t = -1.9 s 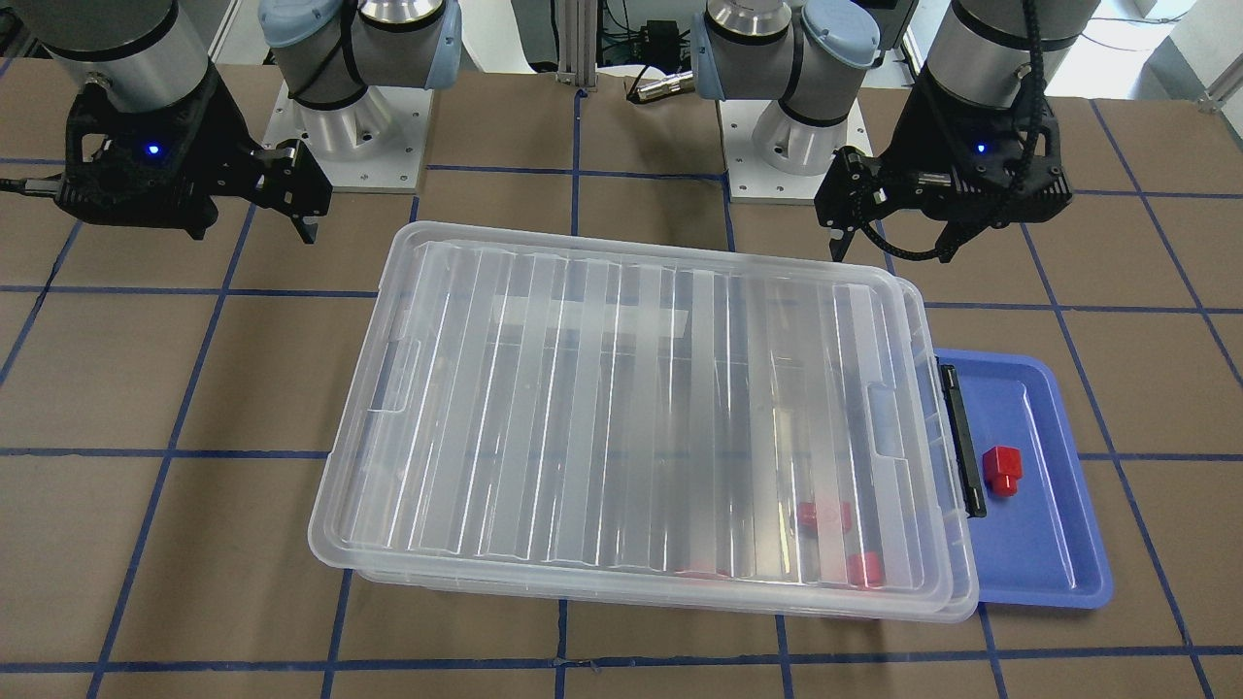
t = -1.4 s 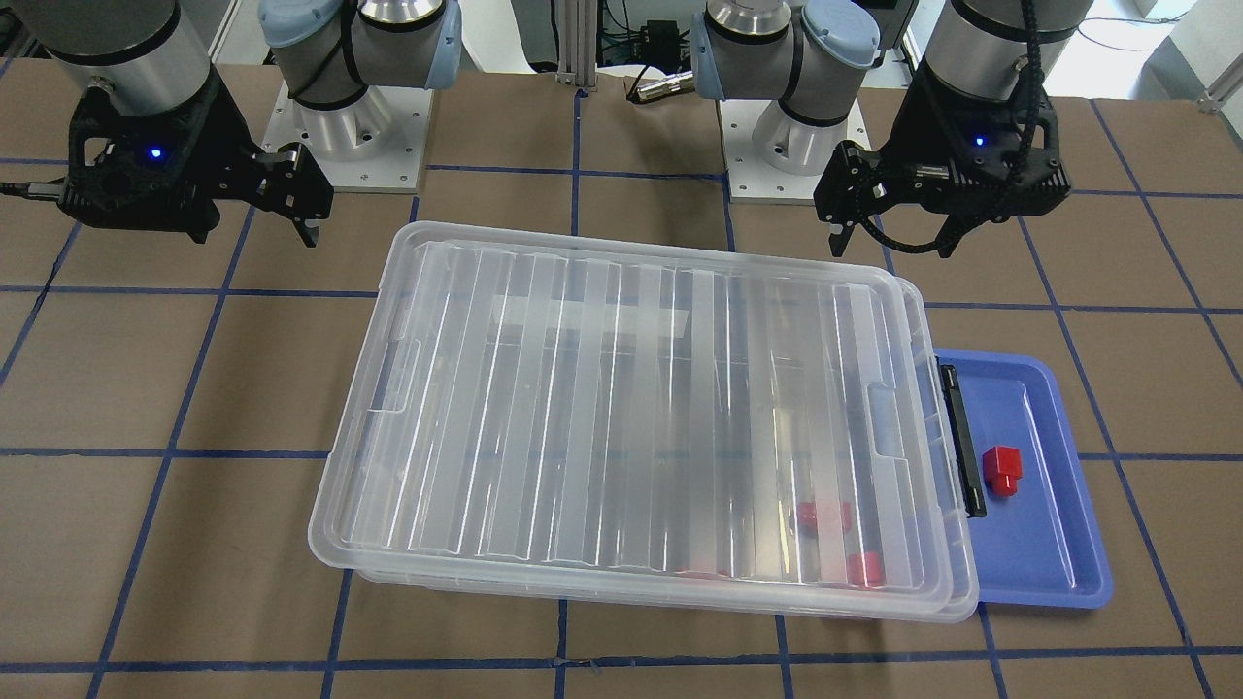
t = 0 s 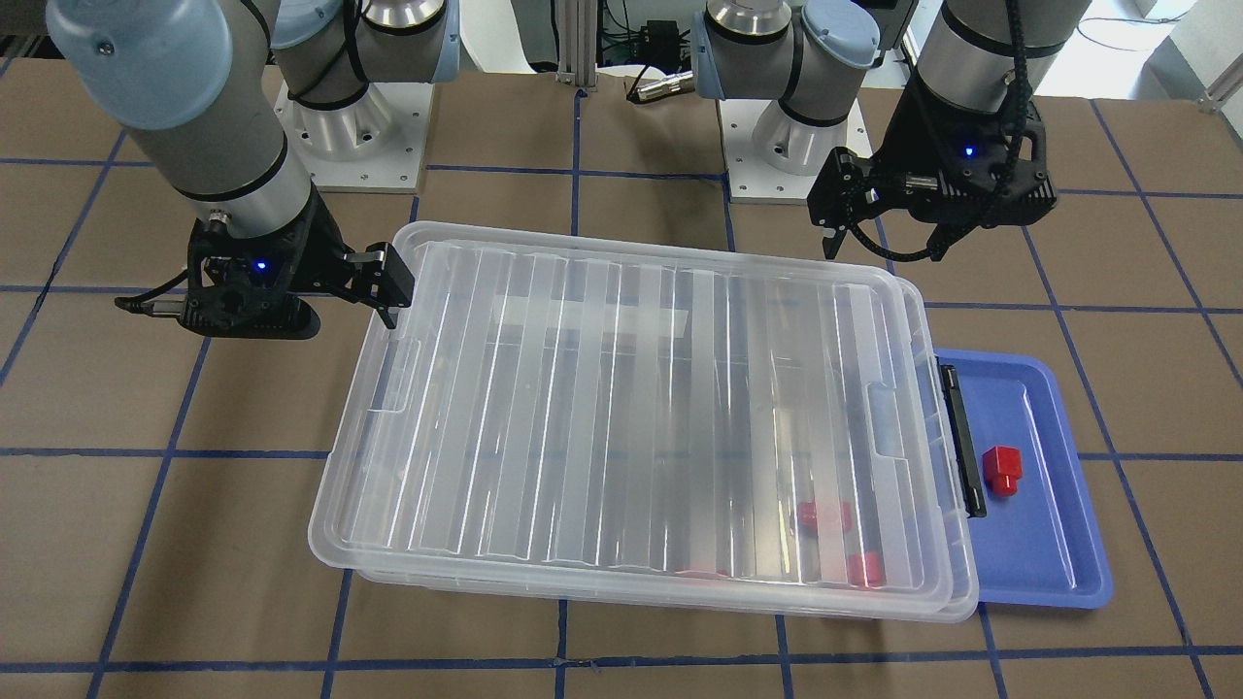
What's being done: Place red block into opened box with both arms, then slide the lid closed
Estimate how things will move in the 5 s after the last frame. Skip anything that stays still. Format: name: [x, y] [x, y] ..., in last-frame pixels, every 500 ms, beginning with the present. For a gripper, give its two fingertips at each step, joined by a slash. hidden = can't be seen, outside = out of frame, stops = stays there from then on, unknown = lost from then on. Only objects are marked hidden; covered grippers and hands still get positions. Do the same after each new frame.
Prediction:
clear plastic lid: [641, 410] [641, 410] [640, 410] [631, 410] [605, 409] [555, 406] [504, 403] [457, 400] [441, 399] [425, 398] [418, 398]
robot's left gripper: [926, 255]/[831, 254] [926, 254]/[831, 252] [925, 255]/[830, 252] [925, 254]/[830, 252] [926, 254]/[831, 252] [925, 254]/[830, 252] [927, 254]/[832, 251] [983, 263]/[889, 257] [1098, 295]/[1014, 278] [1102, 373]/[1028, 355] [1087, 408]/[1022, 389]
robot's right gripper: [389, 320]/[297, 317] [392, 343]/[302, 340] [368, 376]/[280, 370] [370, 386]/[284, 381] [343, 397]/[256, 392] [294, 401]/[204, 398] [240, 401]/[147, 402] [197, 397]/[102, 402] [176, 399]/[81, 404] [157, 397]/[60, 402] [153, 393]/[56, 397]

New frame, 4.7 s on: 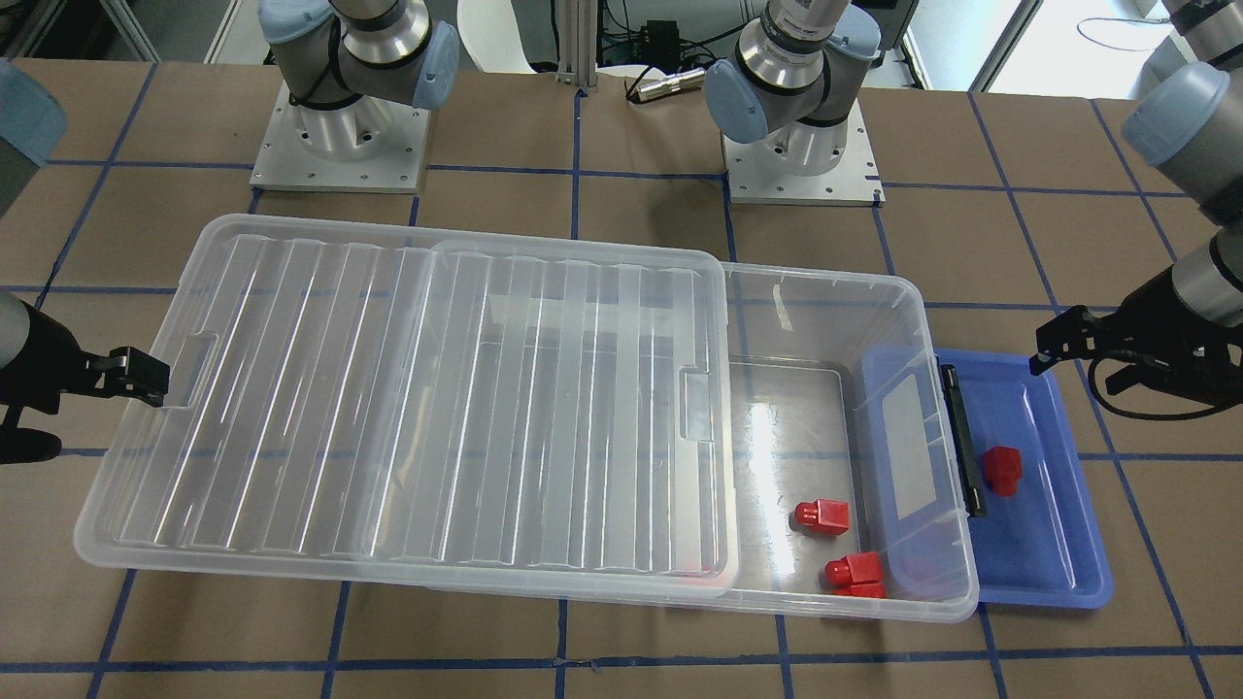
red block: [1002, 468] [1002, 468] [1002, 468] [1006, 466] [1025, 456] [1043, 446] [1009, 422] [912, 386] [847, 406] [819, 417] [807, 424]
robot's left gripper: [1102, 388]/[1031, 369] [1074, 424]/[1011, 406] [1057, 456]/[998, 444] [1035, 465]/[977, 457] [1015, 469]/[974, 462] [1020, 460]/[998, 457] [1055, 410]/[1028, 405] [919, 376]/[889, 372] [846, 405]/[818, 402] [821, 410]/[796, 408] [813, 423]/[789, 421]
robot's right gripper: [155, 397]/[58, 402] [146, 379]/[45, 381] [127, 294]/[17, 292] [120, 291]/[10, 290] [99, 313]/outside [100, 316]/outside [103, 316]/outside [109, 318]/[3, 317] stops

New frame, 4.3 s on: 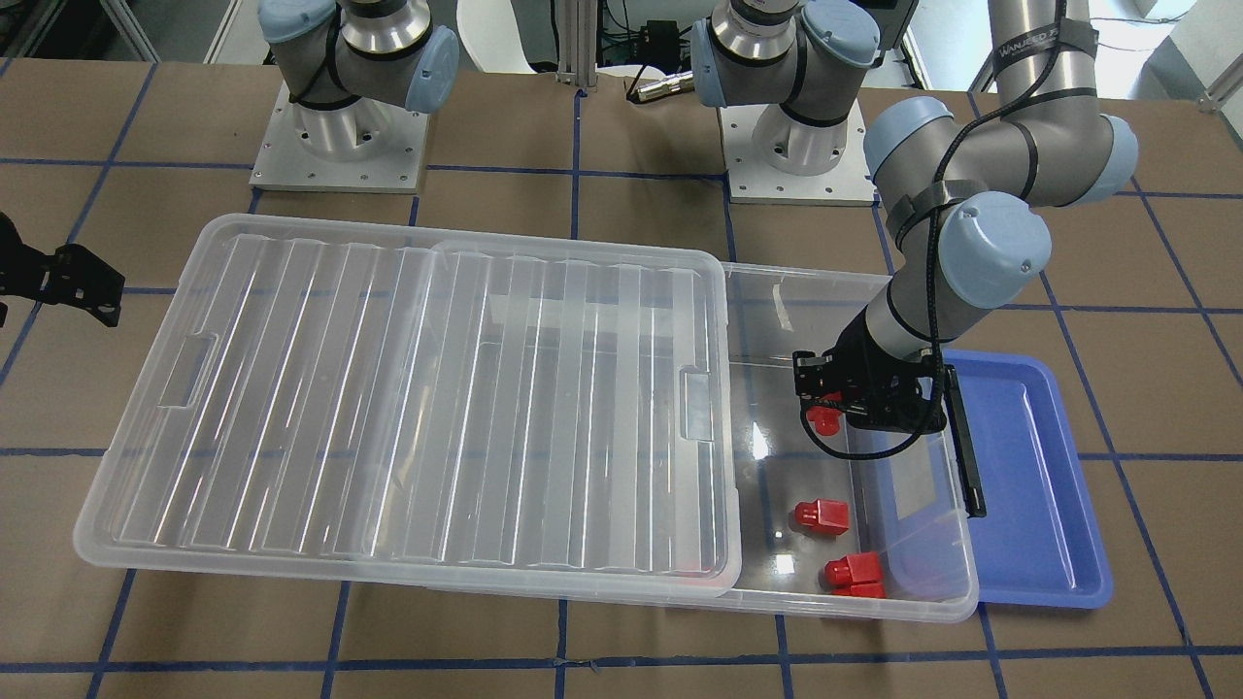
clear plastic lid: [418, 398] [418, 398] [418, 398] [418, 398] [418, 398] [418, 398] [420, 398] [423, 398] [434, 398] [485, 402] [537, 406]
red block: [823, 414] [812, 421] [800, 429] stops
robot's left gripper: [829, 405]/[803, 403] [815, 419]/[790, 417] [809, 426]/[785, 424] [829, 427]/[774, 425] [872, 398]/[798, 395] [906, 317]/[815, 310] [914, 281]/[818, 273] [952, 257]/[856, 255] [956, 251]/[860, 251] stops
robot's right gripper: [110, 317]/[5, 316] [115, 317]/[11, 316] [116, 316]/[12, 316] [115, 317]/[11, 317] [120, 322]/[18, 322] [112, 338]/[11, 340] [99, 367]/[5, 365] [124, 373]/[34, 372] [153, 381]/[65, 382] [196, 397]/[108, 395] [252, 401]/[164, 396]

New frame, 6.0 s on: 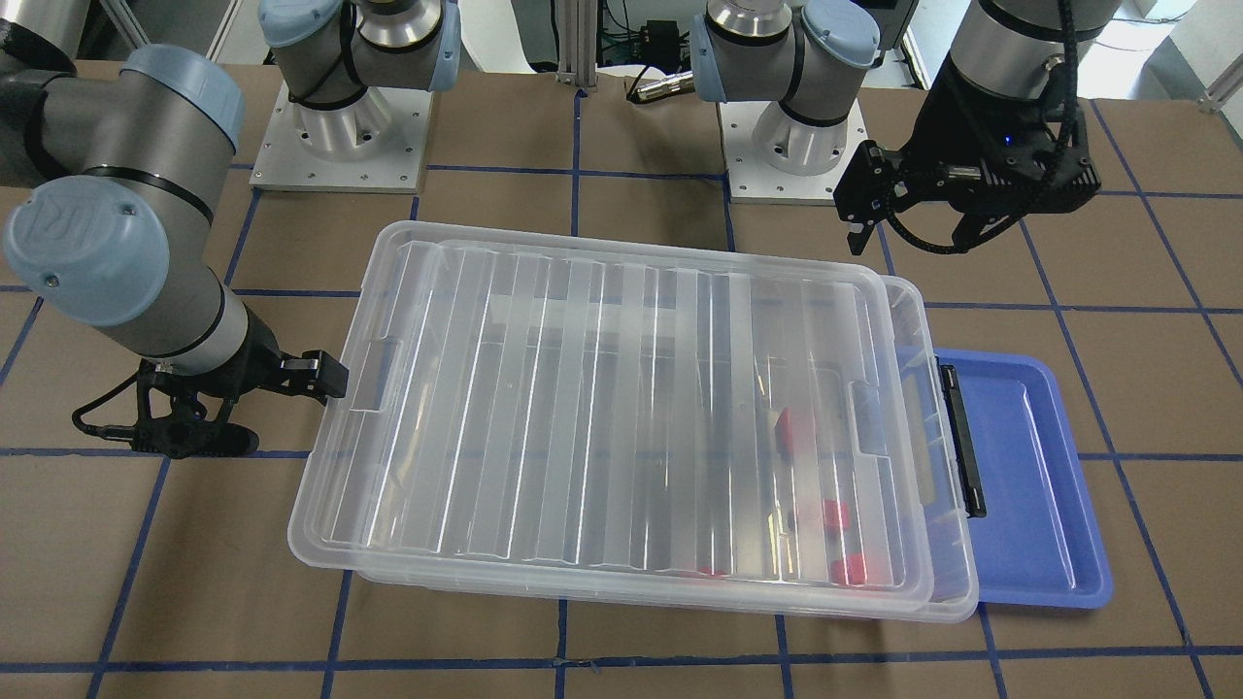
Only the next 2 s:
robot's right gripper: [327, 397]/[240, 392] [339, 395]/[252, 392] [334, 390]/[245, 387] [313, 318]/[216, 313] [322, 258]/[224, 255]

